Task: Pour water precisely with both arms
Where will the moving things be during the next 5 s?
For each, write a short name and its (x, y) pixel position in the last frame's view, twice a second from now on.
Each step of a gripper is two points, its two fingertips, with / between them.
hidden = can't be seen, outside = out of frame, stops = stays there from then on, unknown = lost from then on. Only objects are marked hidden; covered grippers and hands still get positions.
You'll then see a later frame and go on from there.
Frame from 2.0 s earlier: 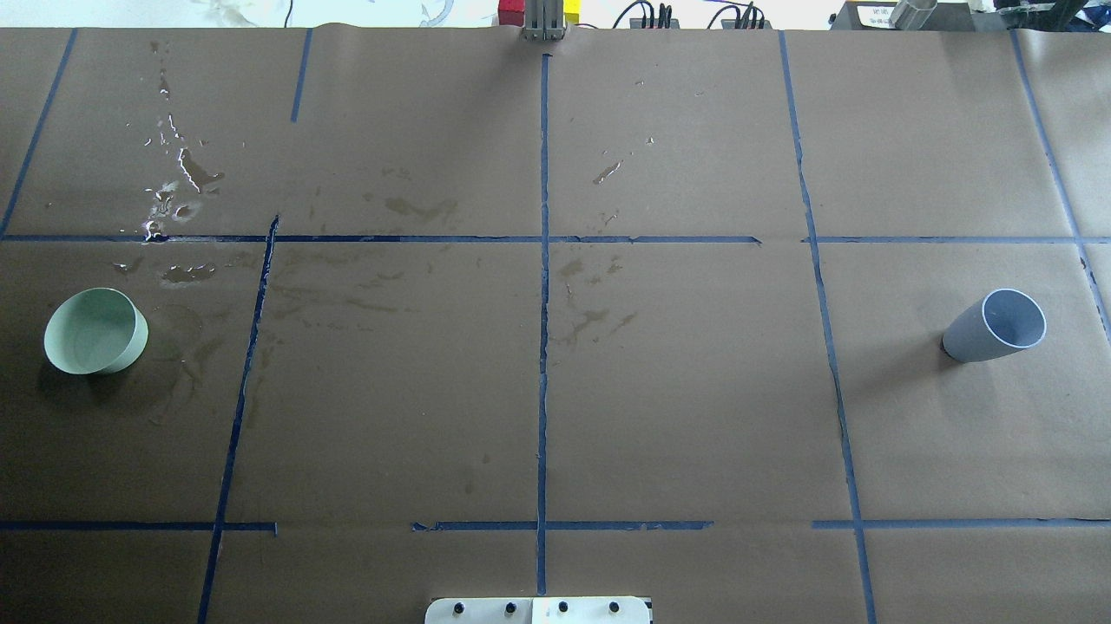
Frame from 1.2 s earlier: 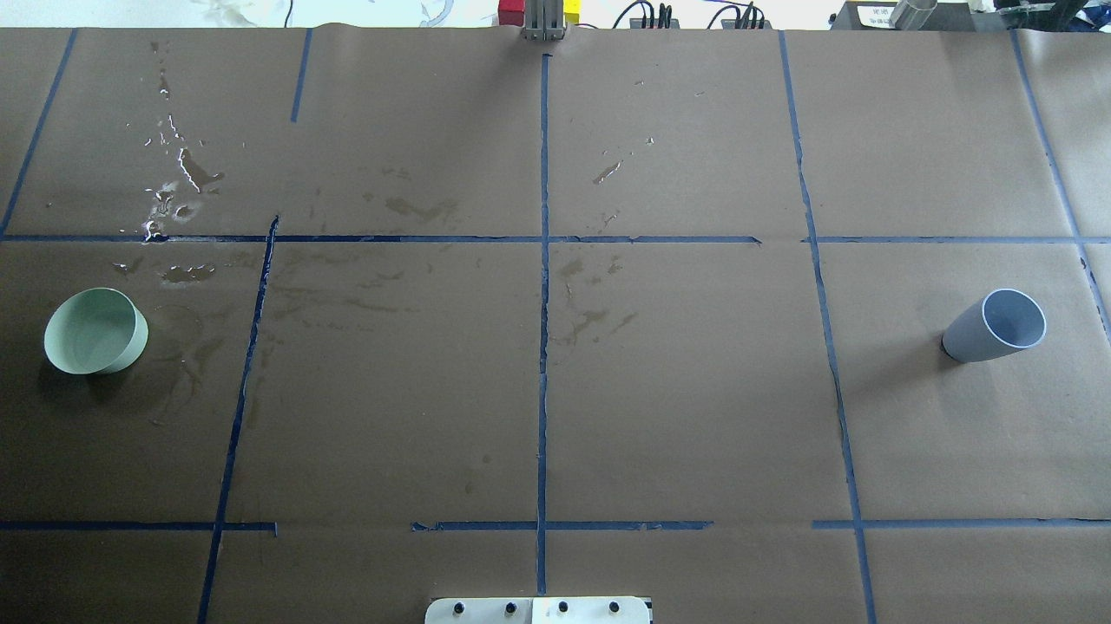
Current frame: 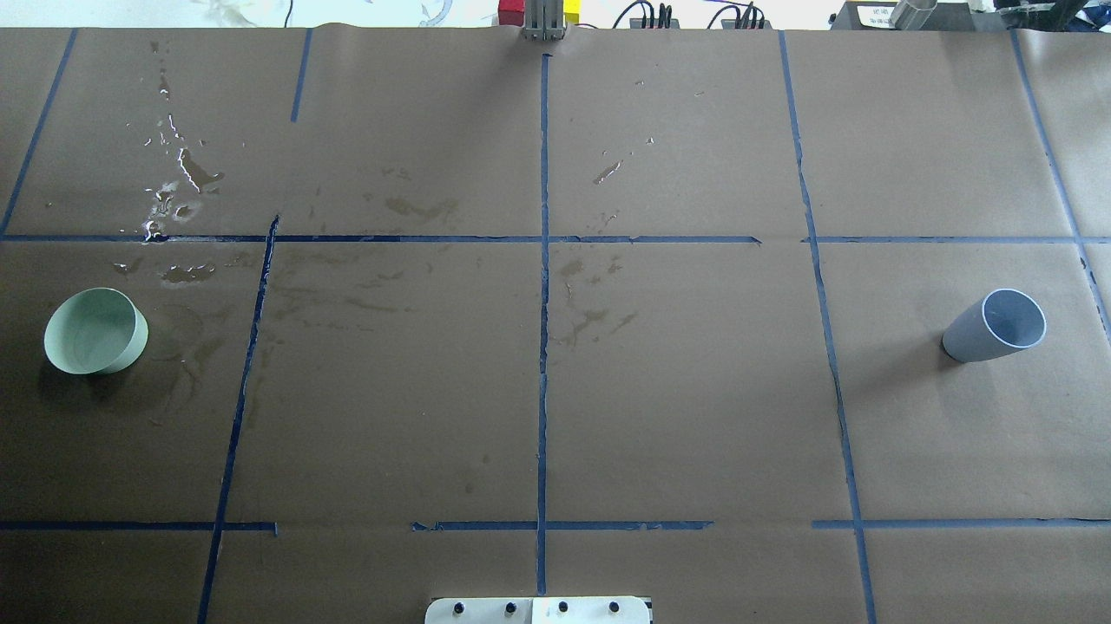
light green bowl: (95, 331) (95, 331) (95, 331) (95, 331) (96, 332) (97, 334) (99, 336) (129, 318) (226, 281) (368, 300) (486, 326)
robot's left gripper: outside outside outside outside/(15, 296) outside/(54, 324) (20, 337)/(70, 339) (58, 336)/(64, 337) (91, 316)/(93, 316) (187, 286)/(188, 285) (328, 301)/(330, 301) (446, 330)/(448, 330)

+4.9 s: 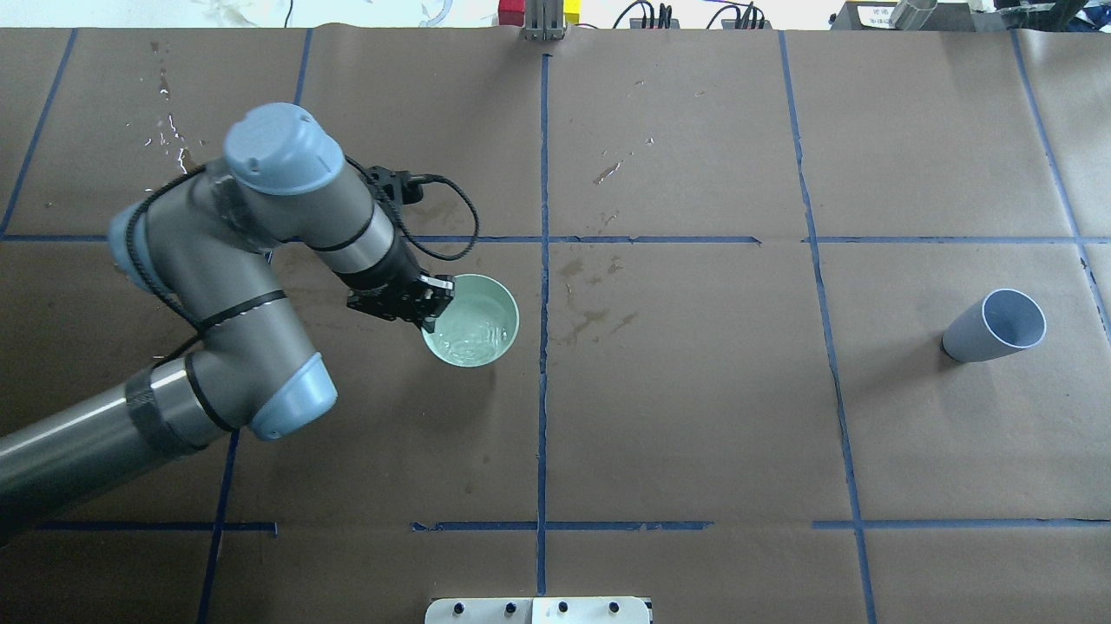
light green bowl: (470, 321) (531, 343) (537, 345) (543, 348) stops
robot's left gripper: (419, 323)/(421, 322) (486, 348)/(487, 348) (500, 355)/(501, 355) (501, 354)/(515, 354) (483, 337)/(533, 332) (448, 332)/(514, 324) (418, 326)/(484, 317) (404, 316)/(471, 305) (391, 312)/(458, 300) (380, 310)/(447, 298) (374, 308)/(441, 295)
robot's right gripper: outside outside outside outside outside (1092, 323)/outside (1041, 351)/(1100, 338) (1015, 359)/(1079, 344) (994, 366)/(1059, 351) stops

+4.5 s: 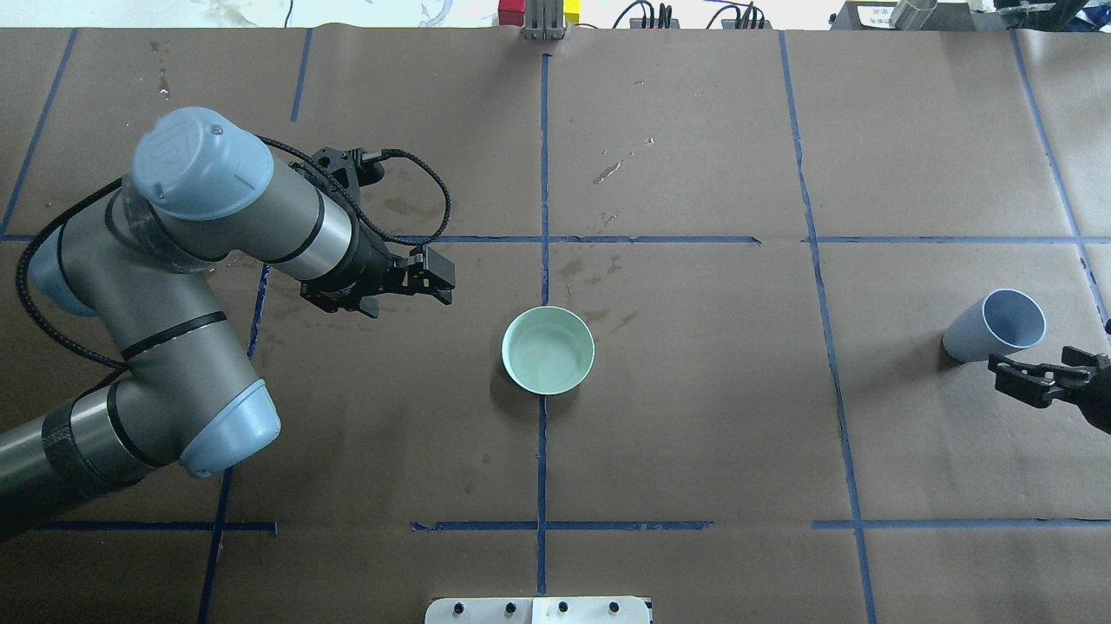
robot's left gripper: (379, 310)/(446, 298) (374, 307)/(441, 295) (373, 306)/(440, 294) (372, 304)/(439, 291) (366, 305)/(434, 292) (364, 306)/(431, 293) (363, 304)/(430, 292) (362, 303)/(430, 290) (356, 303)/(424, 290) stops
robot's right gripper: (992, 361)/(1058, 354) (988, 365)/(1059, 356) (981, 356)/(1053, 350) (985, 354)/(1056, 351) (980, 350)/(1051, 349) (971, 349)/(1041, 347) (958, 350)/(1027, 347) (957, 353)/(1026, 347) (949, 352)/(1017, 345) (958, 343)/(1028, 337) (961, 337)/(1031, 330)

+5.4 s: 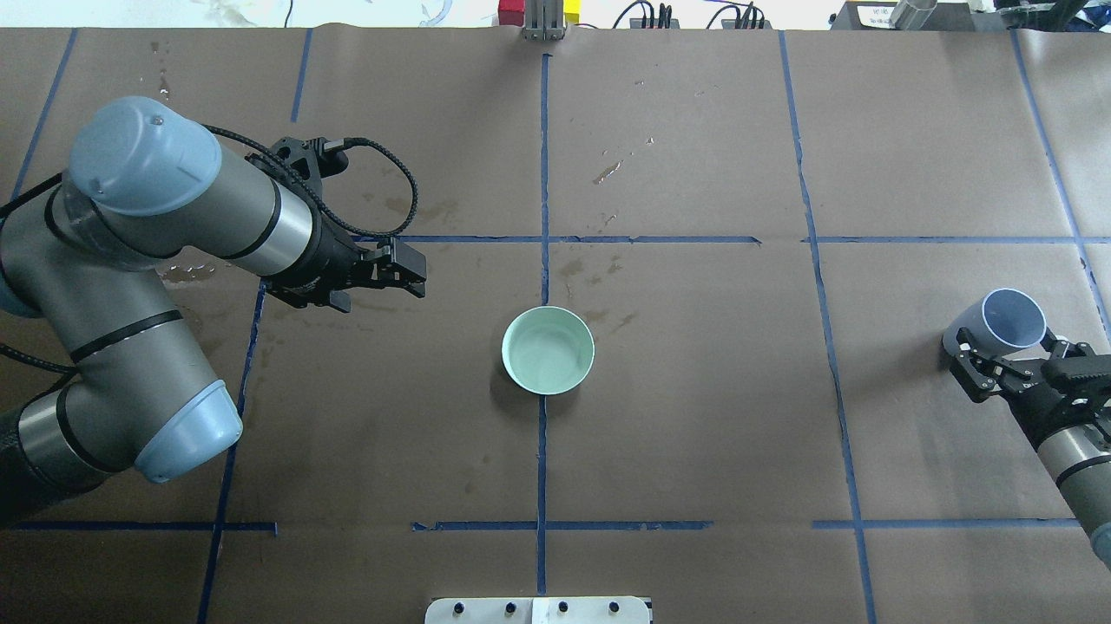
tall blue cup: (995, 326) (995, 326) (996, 324) (995, 314) (980, 300) (930, 286) (847, 289) (753, 302) (696, 313) (661, 319) (633, 324)
robot's left gripper: (351, 304)/(419, 291) (348, 305)/(416, 292) (346, 306)/(414, 293) (346, 306)/(415, 293) (345, 303)/(414, 289) (333, 307)/(402, 293) (327, 306)/(395, 293) (318, 307)/(386, 294) (311, 307)/(380, 293) (302, 309)/(370, 296) (296, 309)/(364, 297)
robot's right gripper: (960, 332)/(1030, 326) (952, 330)/(1022, 323) (953, 327)/(1020, 322) (956, 315)/(1017, 311) (942, 305)/(1003, 298) (883, 289)/(942, 282) (806, 291)/(866, 282) (715, 309)/(776, 297) (651, 317)/(712, 302) (621, 325)/(680, 307) (615, 334)/(666, 309)

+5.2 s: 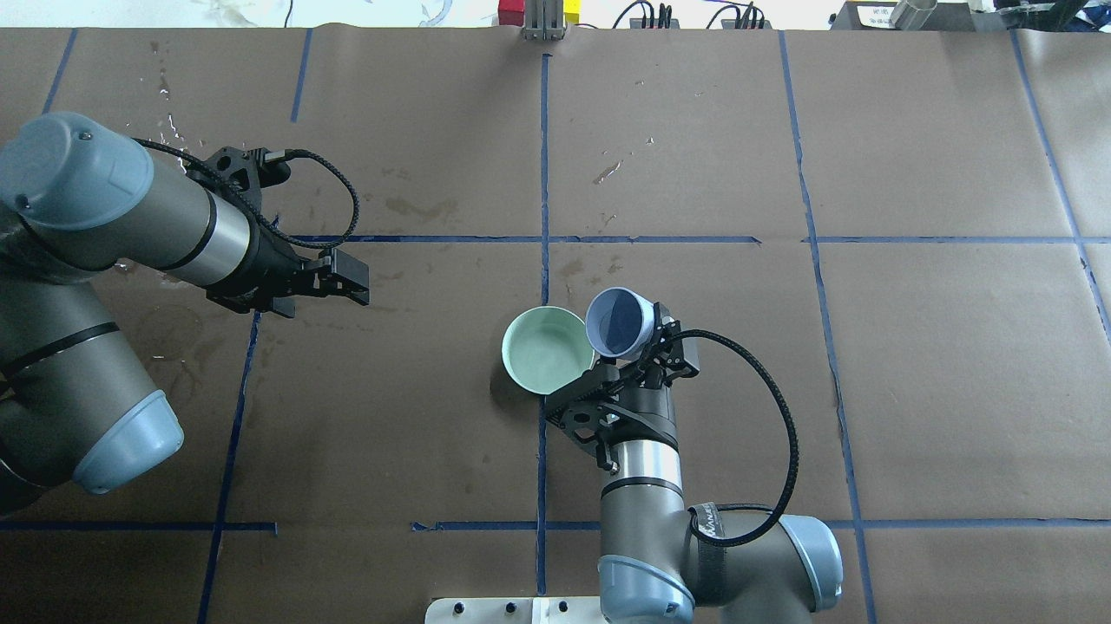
tall blue cup: (628, 324) (618, 321) (611, 322) (612, 322) (620, 322) (624, 322) (627, 320) (624, 317) (615, 315) (627, 312) (686, 304)
robot's right gripper: (610, 335)/(657, 307) (603, 332)/(643, 299) (596, 333)/(628, 298) (598, 334)/(622, 297) (609, 335)/(625, 297) (615, 335)/(625, 295) (620, 334)/(626, 294) (615, 328)/(626, 287) (601, 325)/(634, 288) (606, 328)/(656, 298) (648, 319)/(713, 309)

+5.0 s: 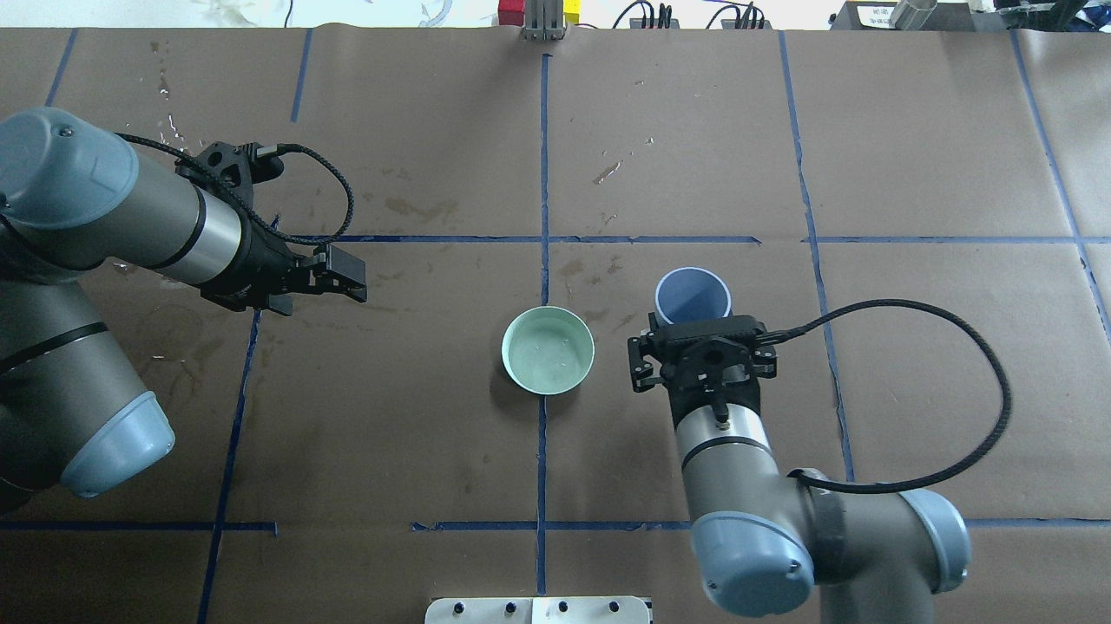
tall blue cup: (693, 303) (820, 300) (944, 305) (992, 312) (1007, 313) (997, 316) (994, 309) (988, 299) (976, 293) stops
robot's right gripper: (655, 317)/(720, 309) (778, 304)/(841, 308) (903, 304)/(963, 310) (955, 310)/(1012, 316) (971, 309)/(1028, 315) (962, 312)/(1019, 318) (953, 305)/(1010, 310) (941, 294)/(997, 300) (939, 289)/(995, 295) (941, 289)/(997, 296) (939, 291)/(1005, 298)

